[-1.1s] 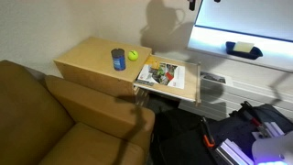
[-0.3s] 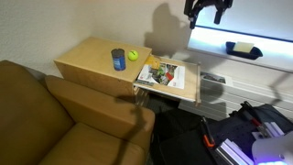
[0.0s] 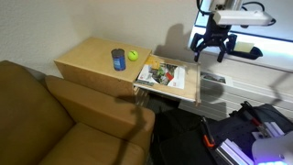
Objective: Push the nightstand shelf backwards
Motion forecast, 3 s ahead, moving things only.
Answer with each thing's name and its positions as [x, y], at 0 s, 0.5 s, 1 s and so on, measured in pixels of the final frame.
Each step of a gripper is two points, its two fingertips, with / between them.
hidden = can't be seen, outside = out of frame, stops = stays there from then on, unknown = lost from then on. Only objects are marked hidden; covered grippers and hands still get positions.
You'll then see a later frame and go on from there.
wooden drawer: [169, 80] [169, 80] [169, 80] [169, 80] [169, 80] [164, 78] [153, 76]
robot gripper: [196, 61]/[219, 62] [207, 82]/[232, 86] [213, 89]/[235, 95] [215, 89]/[233, 96] [207, 87]/[223, 94] [197, 83]/[210, 90] [183, 78]/[196, 86]

